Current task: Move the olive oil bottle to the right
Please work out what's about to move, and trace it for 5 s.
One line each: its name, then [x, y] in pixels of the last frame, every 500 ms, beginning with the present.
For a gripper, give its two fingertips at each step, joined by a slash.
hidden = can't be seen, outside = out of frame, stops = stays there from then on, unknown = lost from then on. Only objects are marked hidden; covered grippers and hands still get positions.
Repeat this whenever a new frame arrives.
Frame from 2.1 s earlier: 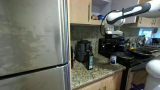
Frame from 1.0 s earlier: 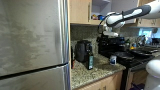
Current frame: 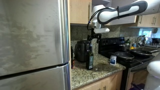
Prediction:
gripper: [97, 43]/[90, 44] [95, 42]/[88, 42] [96, 42]/[89, 43] [99, 42]/[92, 44] [92, 37]/[85, 36] [96, 39]/[88, 40] [95, 41]/[88, 41] [96, 40]/[88, 40] [96, 40]/[88, 40] [97, 50]/[90, 51] [97, 51]/[90, 51]

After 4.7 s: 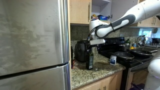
dark olive oil bottle: [90, 58] [90, 58] [90, 58] [90, 58] [90, 58] [90, 58] [89, 58] [91, 57] [96, 56] [101, 55] [102, 54]
gripper: [97, 50]/[90, 52] [97, 52]/[90, 52] [97, 54]/[89, 53] [95, 50]/[88, 50] [94, 49]/[87, 49] [93, 50]/[86, 50] [90, 50]/[87, 50] [91, 49]/[89, 49] [95, 48]/[93, 48] [106, 46]/[104, 46] [106, 47]/[104, 47]

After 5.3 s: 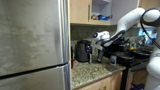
dark olive oil bottle: [101, 53] [98, 51] [98, 51] [99, 50] [99, 50] [100, 49] [101, 49] [103, 49] [103, 50] stops
gripper: [105, 47]/[104, 46] [103, 46]/[101, 45] [104, 46]/[102, 45] [104, 45]/[103, 44] [104, 45]/[103, 44] [106, 43]/[105, 42] [107, 42]/[107, 41] [109, 42]/[109, 41] [109, 43]/[109, 42] [109, 44]/[109, 44] [109, 45]/[109, 44]

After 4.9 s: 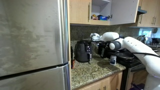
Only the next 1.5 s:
gripper: [109, 45]/[109, 44] [109, 45]/[108, 44] [104, 44]/[103, 42] [102, 44]/[100, 41]

